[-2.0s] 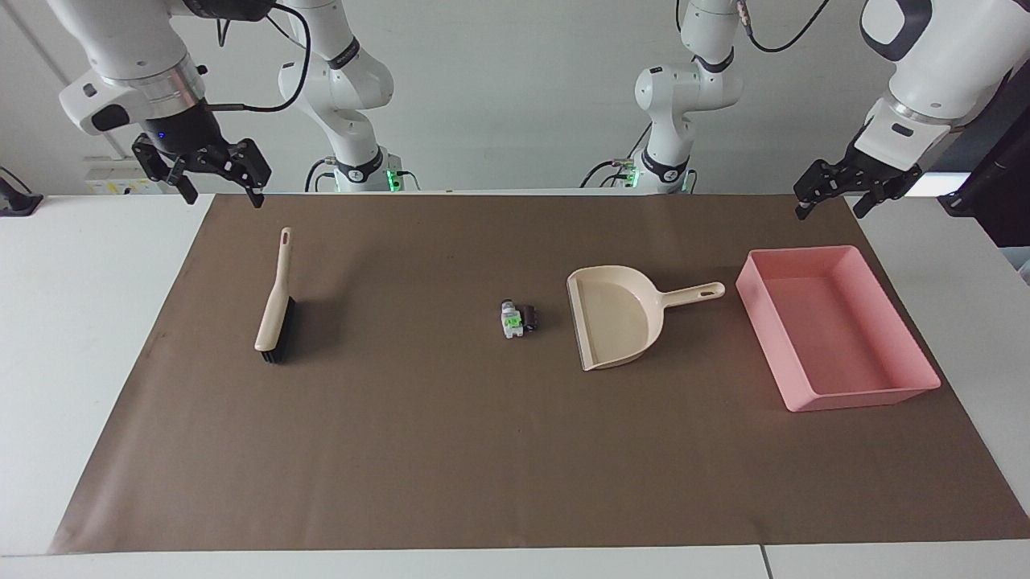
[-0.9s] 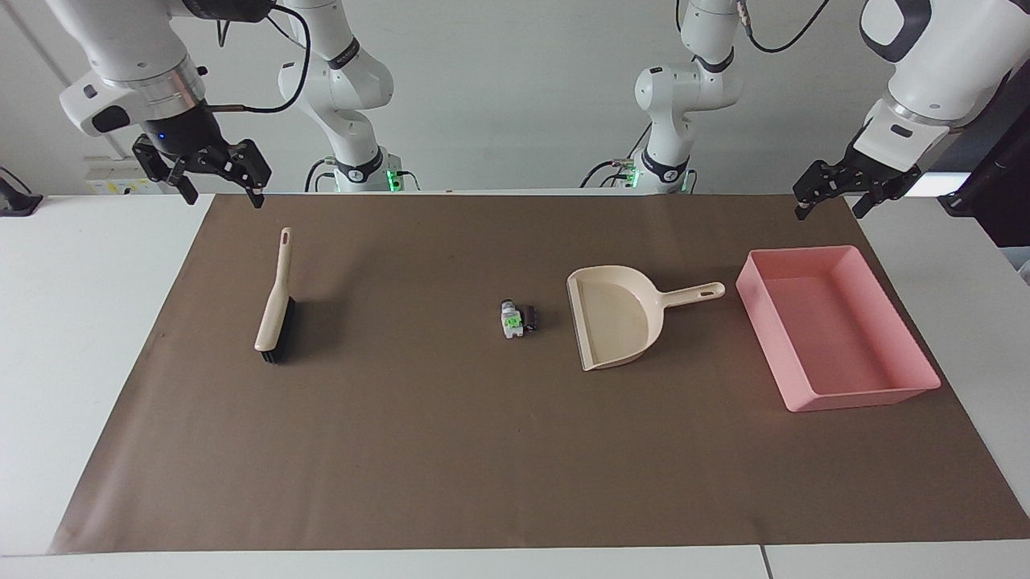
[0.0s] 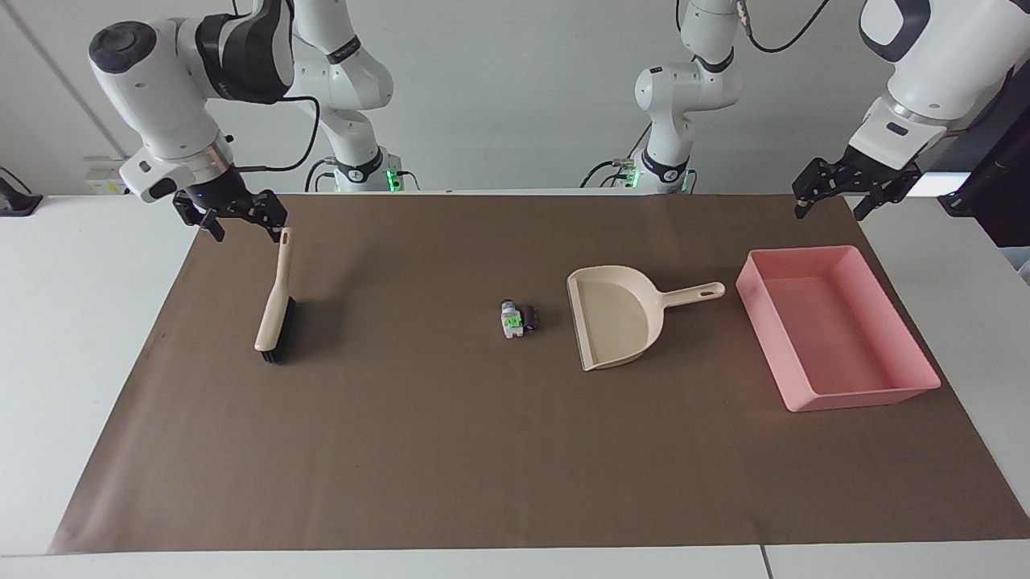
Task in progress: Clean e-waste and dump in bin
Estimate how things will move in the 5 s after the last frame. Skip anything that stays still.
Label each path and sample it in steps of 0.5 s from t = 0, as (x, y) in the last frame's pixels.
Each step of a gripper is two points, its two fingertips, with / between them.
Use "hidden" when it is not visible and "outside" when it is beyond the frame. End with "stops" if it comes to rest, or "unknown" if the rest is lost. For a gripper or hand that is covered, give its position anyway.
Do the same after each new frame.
beige hand brush: (277, 307) (277, 307) (277, 307) (277, 307) (277, 307) (280, 307) (282, 307) (345, 298) (419, 283) (464, 277) (478, 292)
beige dustpan: (624, 314) (624, 314) (624, 314) (624, 314) (624, 314) (624, 315) (632, 314) (628, 312) (609, 315) (600, 315) (599, 314)
robot's left gripper: (805, 212)/(861, 213) (771, 204)/(824, 231) (701, 234)/(729, 269) (684, 267)/(700, 300) (677, 282)/(692, 315) (676, 296)/(682, 309) (687, 292)/(693, 304) (689, 290)/(694, 302) (661, 298)/(664, 310) (656, 295)/(659, 307) (653, 294)/(657, 306)
robot's right gripper: (222, 237)/(275, 238) (249, 262)/(294, 264) (260, 266)/(300, 266) (266, 267)/(302, 265) (272, 269)/(298, 267) (282, 270)/(293, 269) (282, 268)/(294, 267) (334, 256)/(346, 257) (416, 237)/(428, 237) (454, 238)/(465, 238) (466, 257)/(477, 257)

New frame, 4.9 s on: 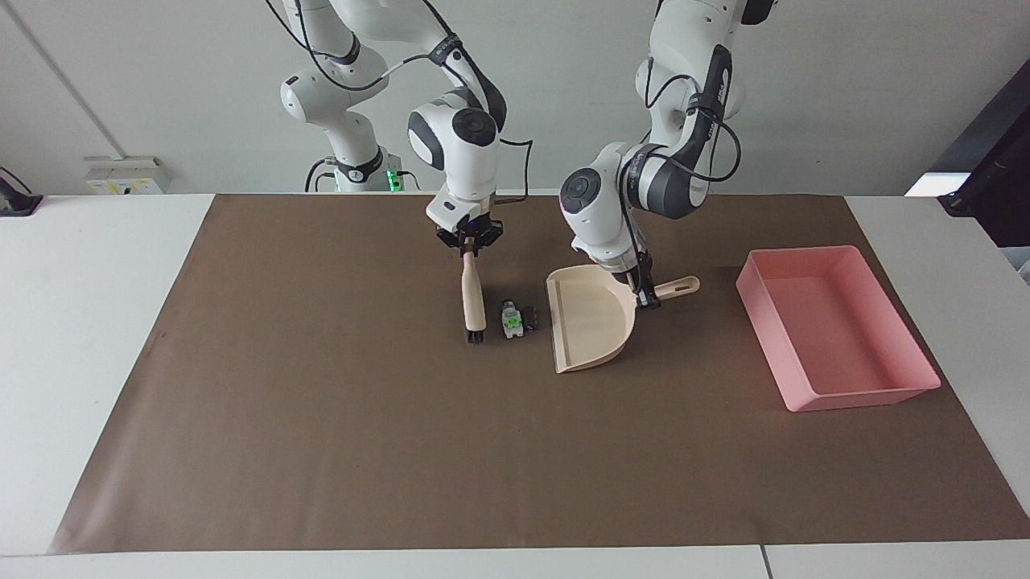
beige hand brush: (472, 291) (517, 291) (561, 280) (532, 280) (415, 283) (294, 301) (282, 307) (278, 315) stops
beige dustpan: (599, 314) (599, 314) (599, 315) (606, 318) (643, 312) (722, 299) (831, 292) (900, 294) (925, 296) (936, 288) (922, 269)
grey and green switch component: (512, 320) (536, 314) (583, 298) (588, 300) (624, 295) (700, 281) (806, 274) (872, 275) (883, 281) (803, 283) (774, 283)
black cylindrical capacitor: (530, 318) (555, 315) (609, 308) (619, 315) (659, 311) (736, 299) (845, 289) (908, 288) (903, 293) (846, 328) (830, 348)
robot's left gripper: (653, 294)/(657, 306) (653, 293)/(656, 306) (653, 296)/(657, 308) (659, 312)/(661, 324) (698, 306)/(701, 319) (778, 293)/(784, 307) (900, 275)/(911, 288) (979, 274)/(990, 288) (1020, 263)/(1028, 278) (1020, 253)/(1028, 268) outside
robot's right gripper: (463, 255)/(475, 255) (504, 258)/(514, 257) (550, 245)/(559, 241) (533, 241)/(544, 238) (407, 243)/(420, 243) (284, 252)/(297, 252) (271, 264)/(283, 262) (276, 277)/(288, 275) (276, 278)/(288, 277) (274, 278)/(288, 277) (253, 280)/(298, 276)

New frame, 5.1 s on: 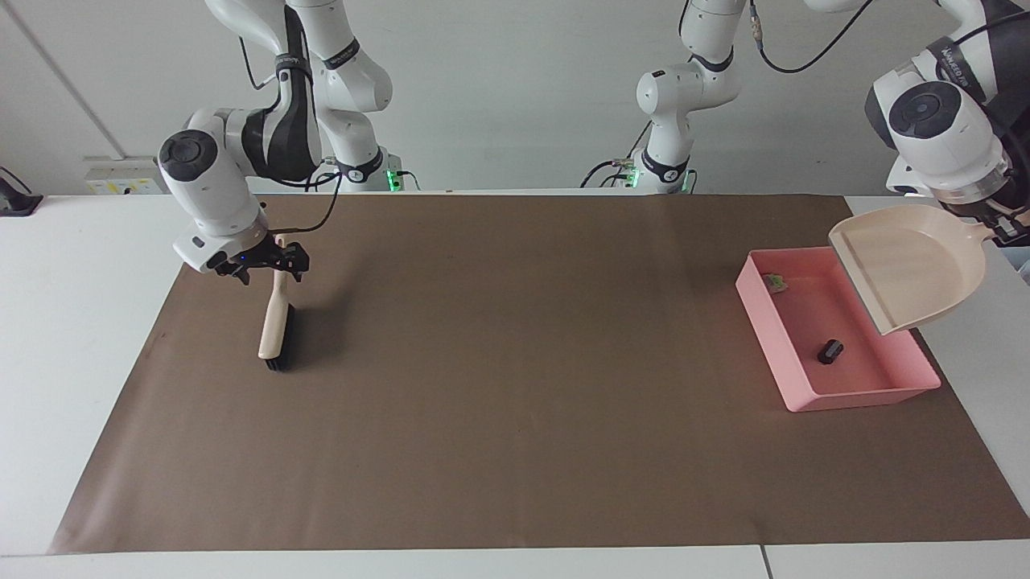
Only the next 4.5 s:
beige dustpan: (916, 264) (784, 278) (673, 295) (634, 304) (621, 307) stops
black cylindrical capacitor: (830, 351) (812, 338) (801, 331) (819, 344) (820, 344) (806, 333) (815, 339) (822, 345) (812, 338) (807, 335)
robot's left gripper: (1007, 218)/(1020, 232) (856, 252)/(863, 266) (729, 279)/(734, 292) (692, 293)/(694, 305) (677, 299)/(679, 311) (670, 286)/(682, 311) (705, 259)/(742, 282) (754, 263)/(806, 270) (812, 218)/(868, 218) (803, 202)/(855, 200)
robot's right gripper: (248, 281)/(296, 278) (195, 266)/(254, 268) (169, 214)/(228, 224) (170, 215)/(225, 225) (183, 216)/(238, 225) (188, 208)/(246, 215) (189, 201)/(249, 206) stops

